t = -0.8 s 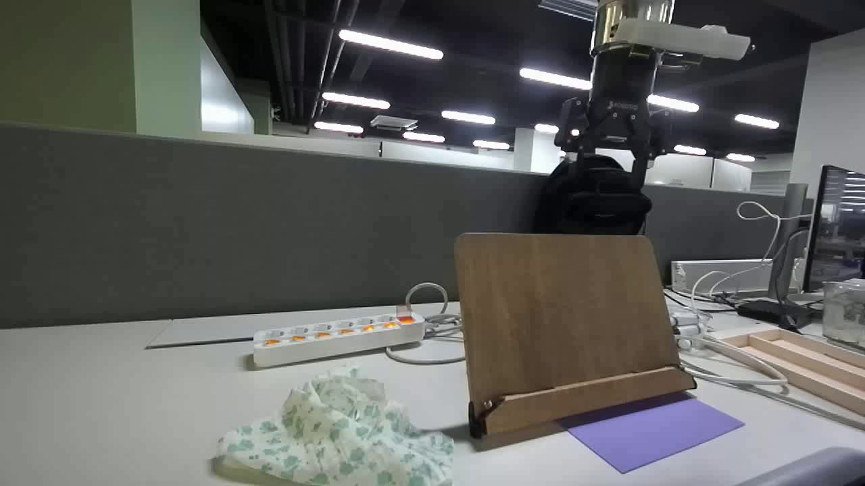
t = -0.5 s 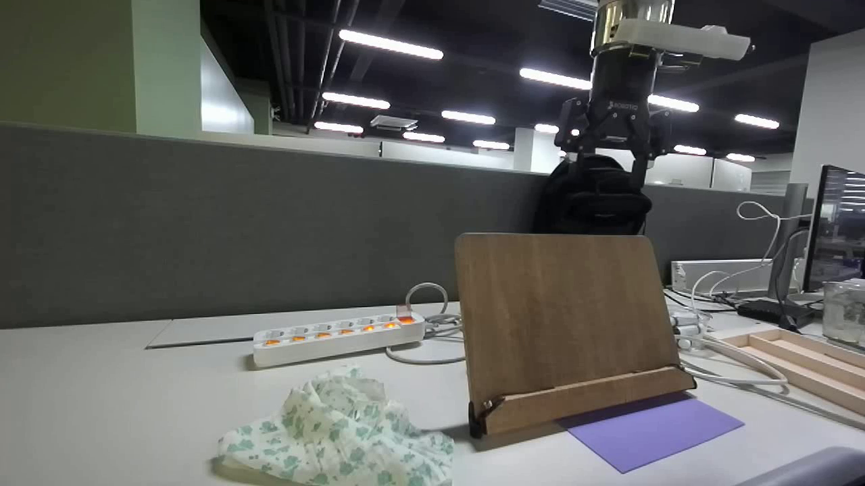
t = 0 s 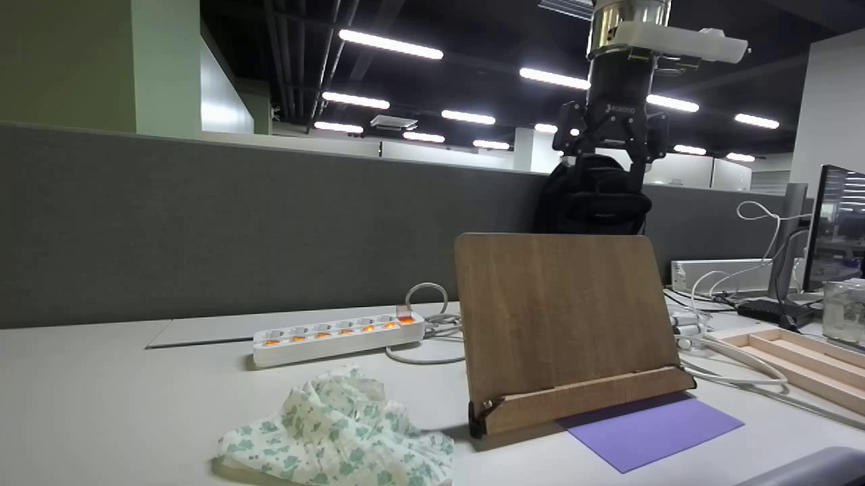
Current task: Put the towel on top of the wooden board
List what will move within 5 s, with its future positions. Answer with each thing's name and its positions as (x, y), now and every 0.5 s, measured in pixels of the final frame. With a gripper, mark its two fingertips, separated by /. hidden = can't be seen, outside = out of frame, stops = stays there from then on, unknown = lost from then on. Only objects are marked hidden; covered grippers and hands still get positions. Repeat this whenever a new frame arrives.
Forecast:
white towel with green pattern: (338, 435) (338, 435) (338, 435) (338, 435) (338, 435) (339, 437) (328, 431) (318, 360) (325, 256) (347, 246) (428, 177)
gripper: (631, 189)/(575, 186) (574, 243)/(525, 251) (488, 315)/(437, 349) (462, 389)/(413, 439) (440, 441)/outside (404, 483)/outside (375, 460)/(374, 461) (331, 292)/(330, 293) (338, 186)/(337, 186) (360, 162)/(359, 162) (444, 101)/(443, 101)

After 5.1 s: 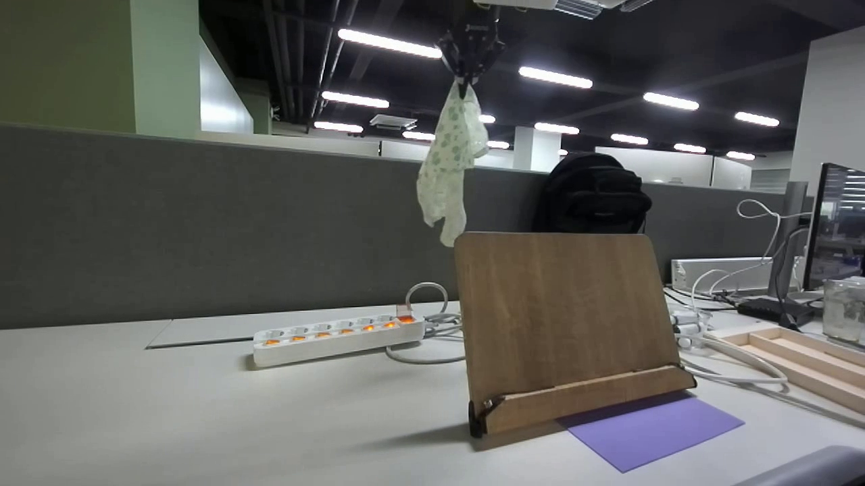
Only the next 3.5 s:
white towel with green pattern: (450, 158) (488, 175) (524, 192) (553, 205) (581, 217) (574, 239) (566, 261) (561, 275)
gripper: (463, 98)/(463, 98) (513, 96)/(512, 97) (545, 131)/(544, 131) (609, 135)/(608, 135) (614, 174)/(613, 174) (622, 206)/(621, 206) (648, 228)/(642, 230) (637, 213)/(608, 223)

